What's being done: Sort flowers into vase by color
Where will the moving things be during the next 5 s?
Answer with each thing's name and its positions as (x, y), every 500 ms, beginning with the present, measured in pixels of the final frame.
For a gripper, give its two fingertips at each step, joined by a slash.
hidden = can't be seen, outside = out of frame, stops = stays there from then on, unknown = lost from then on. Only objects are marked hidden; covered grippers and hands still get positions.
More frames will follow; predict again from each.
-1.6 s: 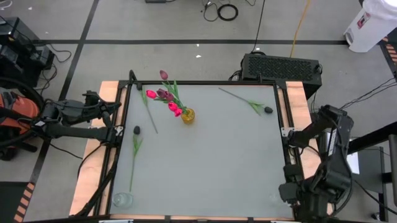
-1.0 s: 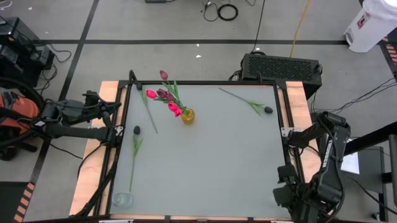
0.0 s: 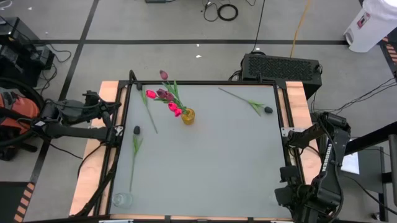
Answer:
small clear glass vase: (275, 199) (275, 199) (275, 199) (275, 199) (275, 199) (273, 198) (260, 197) (242, 180) (232, 162) hidden hidden
robot's right gripper: (286, 199)/(282, 182) (285, 199)/(281, 182) (285, 198)/(282, 186) (284, 199)/(283, 195) (285, 198)/(285, 198) (283, 198)/(283, 198) (271, 193)/(271, 193) (249, 174)/(249, 174) (231, 149)/(231, 149) (228, 130)/(228, 130) (227, 130)/(227, 130)

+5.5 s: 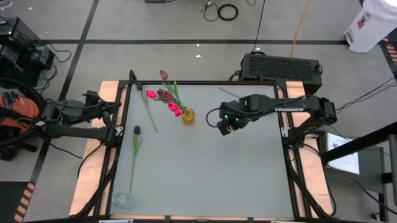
robot's right gripper: (233, 126)/(233, 126) (231, 125)/(231, 125) (229, 128)/(229, 128) (229, 128)/(229, 128) (227, 128)/(227, 128) (226, 130)/(226, 130) (225, 130)/(226, 130) (222, 131)/(225, 129) (221, 132)/(226, 129) (223, 130)/(228, 127) (228, 122)/(232, 120)

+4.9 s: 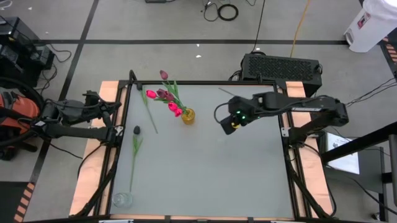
robot's right gripper: (226, 125)/(231, 123) (242, 109)/(246, 106) (256, 106)/(260, 103) (267, 98)/(272, 95) (273, 89)/(279, 86) (266, 94)/(271, 91) (267, 104)/(271, 101) (269, 106)/(273, 102) (263, 107)/(266, 104) stops

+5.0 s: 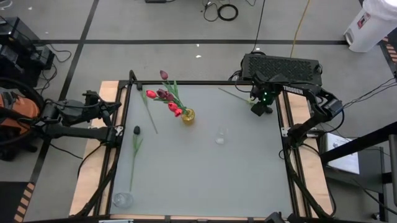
black tulip: (249, 102) (249, 102) (249, 102) (249, 103) (249, 103) (250, 102) (252, 103) (256, 98) (256, 99) (255, 105) (253, 112)
robot's right gripper: (262, 108)/(265, 105) (261, 110)/(265, 107) (261, 110)/(264, 106) (261, 111)/(265, 108) (260, 110)/(264, 106) (262, 109)/(263, 108) (264, 110)/(264, 110) (266, 107)/(266, 107) (273, 101)/(273, 101) (264, 106)/(264, 106) (263, 121)/(263, 121)

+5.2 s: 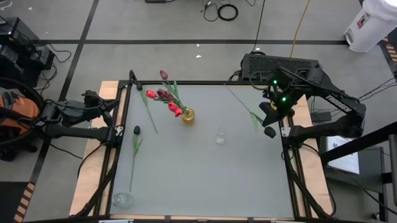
black tulip: (252, 115) (249, 124) (246, 134) (252, 146) (253, 149) (245, 148) (249, 145) (250, 142) (246, 142) stops
robot's right gripper: (263, 126)/(263, 126) (253, 129)/(253, 129) (256, 143)/(256, 143) (266, 155)/(266, 155) (264, 155)/(265, 155) (252, 154)/(252, 154) (258, 151)/(258, 151) (258, 149)/(258, 149) (254, 148)/(254, 148) stops

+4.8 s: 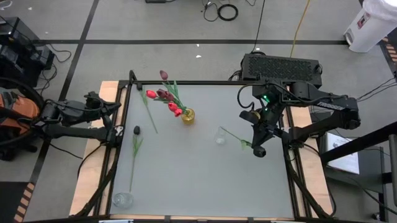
black tulip: (244, 142) (246, 143) (244, 144) (242, 144) (240, 140) (238, 139) (236, 139) (234, 139) (232, 137) (229, 137) (225, 136)
robot's right gripper: (253, 149)/(253, 149) (254, 149)/(254, 149) (252, 149)/(252, 149) (251, 150)/(251, 150) (248, 146)/(248, 146) (244, 143)/(244, 143) (243, 144)/(243, 144) (241, 144)/(241, 144) (237, 138)/(238, 139) (233, 134)/(240, 138) (230, 127)/(239, 133)

